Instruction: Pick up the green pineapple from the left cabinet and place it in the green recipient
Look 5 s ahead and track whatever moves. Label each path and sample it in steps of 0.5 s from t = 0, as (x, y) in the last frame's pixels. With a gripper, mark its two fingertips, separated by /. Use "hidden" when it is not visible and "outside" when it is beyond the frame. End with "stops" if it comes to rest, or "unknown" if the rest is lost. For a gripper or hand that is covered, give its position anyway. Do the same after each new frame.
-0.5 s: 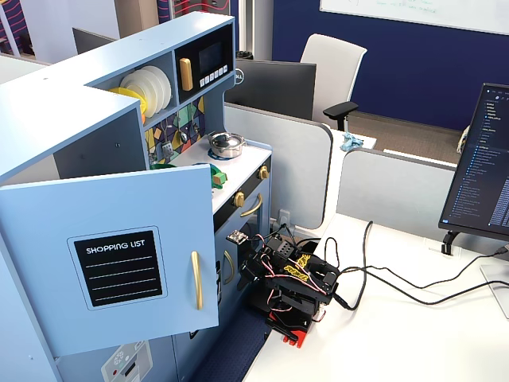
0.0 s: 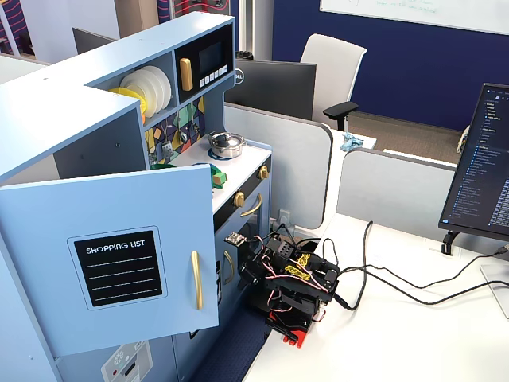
black robot gripper: (237, 290)/(240, 287) (219, 287)/(222, 284) (202, 285)/(204, 280) (184, 282)/(186, 274) (165, 278)/(168, 262) (150, 276)/(154, 257) (139, 273)/(142, 259) (157, 261)/(159, 251) (187, 219)/(192, 210) (183, 172)/(192, 164) (169, 175)/(175, 164)

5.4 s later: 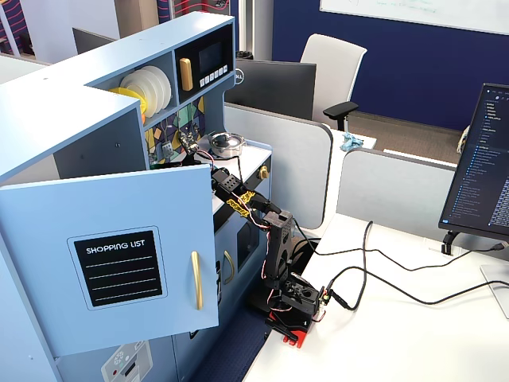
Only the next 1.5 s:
black robot gripper: (157, 177)/(162, 164) (185, 215)/(189, 205) (212, 252)/(215, 246) (239, 289)/(242, 286)

